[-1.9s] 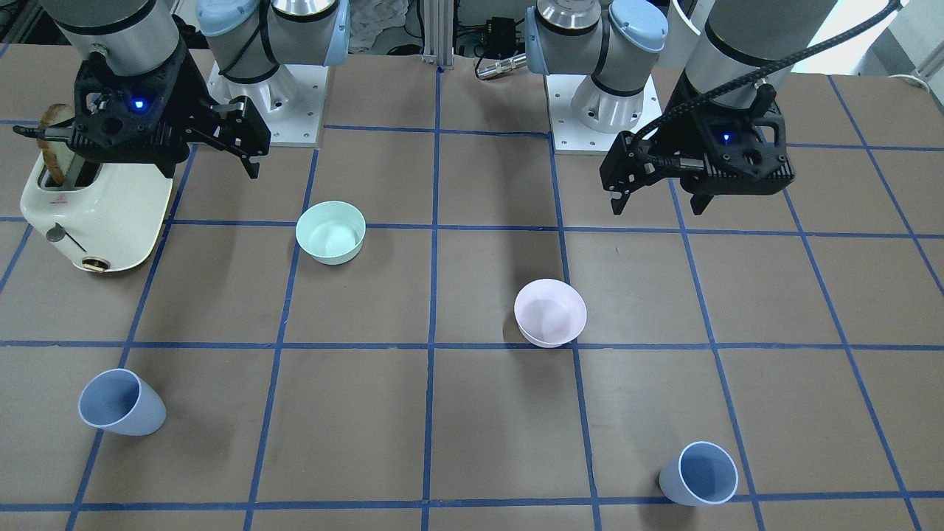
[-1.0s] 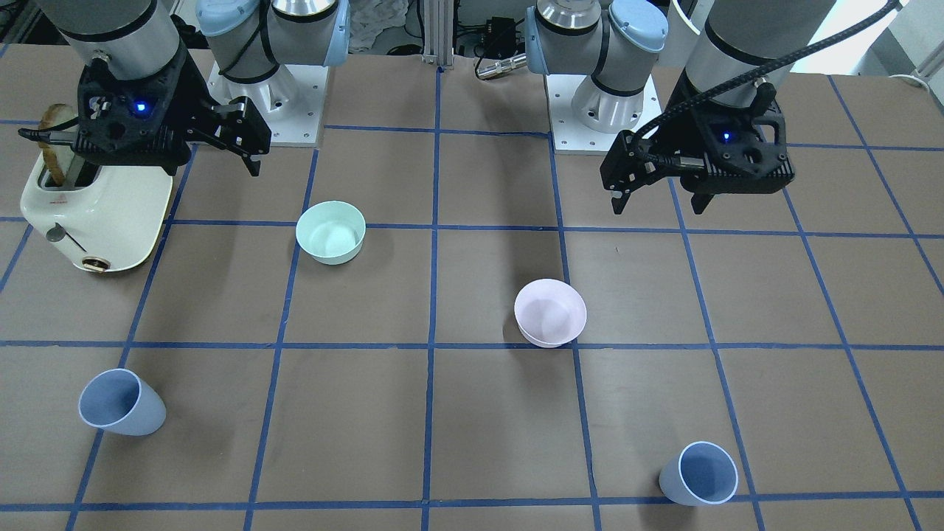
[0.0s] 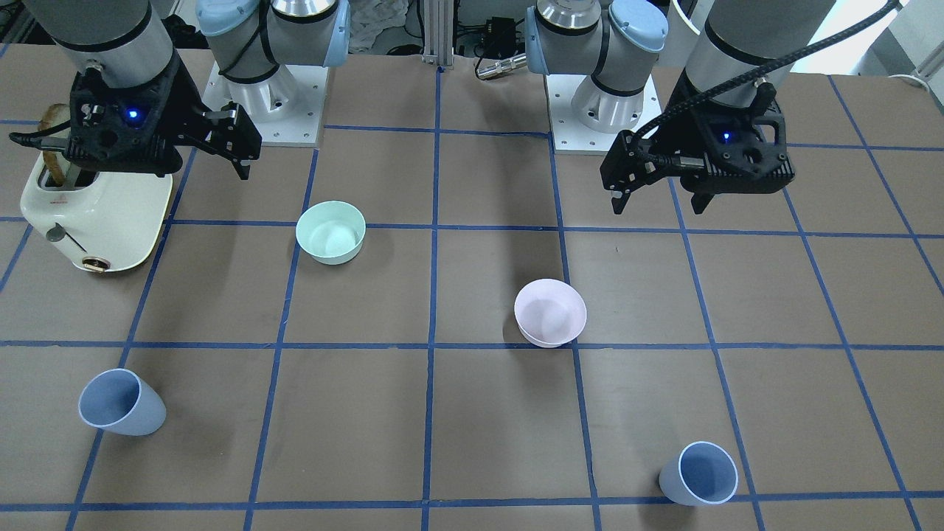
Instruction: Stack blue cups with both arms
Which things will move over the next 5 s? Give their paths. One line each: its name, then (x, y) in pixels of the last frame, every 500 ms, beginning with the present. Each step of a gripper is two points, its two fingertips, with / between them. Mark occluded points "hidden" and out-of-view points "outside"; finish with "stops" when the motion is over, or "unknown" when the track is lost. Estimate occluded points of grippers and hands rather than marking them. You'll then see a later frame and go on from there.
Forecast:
blue cup: (698, 473) (698, 473) (698, 473) (698, 473) (698, 473) (698, 473) (698, 473) (688, 469) (572, 420) (491, 387) (455, 374)
robot's left gripper: (690, 210)/(617, 210) (690, 210)/(617, 210) (690, 211)/(618, 211) (692, 268)/(620, 267) (718, 448)/(645, 442) (720, 479)/(653, 474) (700, 468)/(659, 466) (672, 466)/(669, 466) (558, 429)/(555, 429) (437, 380)/(434, 380) (410, 367)/(407, 367)
robot's right gripper: (242, 175)/(166, 172) (188, 192)/(110, 188) (144, 217)/(62, 217) (131, 240)/(48, 242) (85, 299)/(5, 306) (78, 333)/(1, 343) (74, 361)/(0, 370) (81, 373)/(11, 383) (88, 378)/(20, 388) (99, 388)/(34, 397) (111, 394)/(55, 403)

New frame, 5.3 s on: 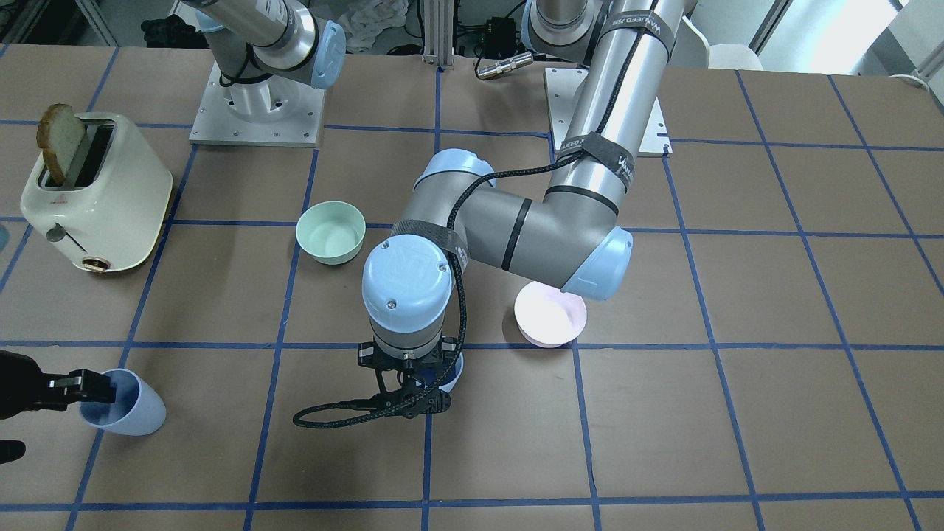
blue cup: (122, 401) (125, 387) (174, 354) (229, 320) (333, 321) (413, 329) (424, 348) (426, 353) stops
robot's left gripper: (410, 369)/(406, 369) (432, 377)/(390, 380) (481, 295)/(409, 299) (554, 163)/(487, 172) (585, 218)/(515, 219) (651, 227)/(577, 227) (673, 208)/(599, 211) stops
robot's right gripper: (111, 395)/(67, 402) (99, 390)/(96, 390) (96, 362)/(93, 363) (196, 323)/(192, 323) (333, 304)/(329, 304) (389, 329)/(385, 328) (397, 340)/(393, 340) (396, 337)/(393, 336) (400, 338)/(390, 336) (417, 346)/(358, 339) (329, 324)/(254, 327)

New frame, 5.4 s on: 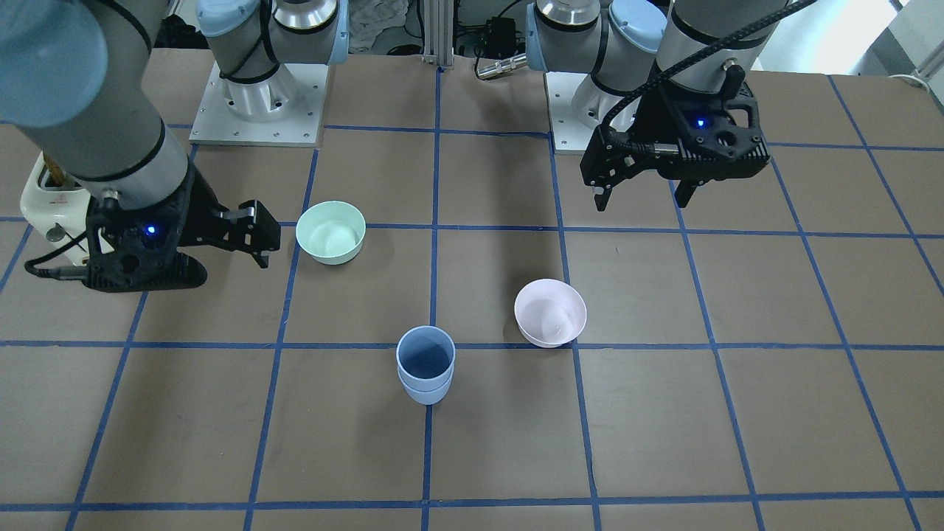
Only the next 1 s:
robot's right gripper: (264, 262)/(186, 267) (251, 199)/(171, 202) (251, 167)/(170, 170)

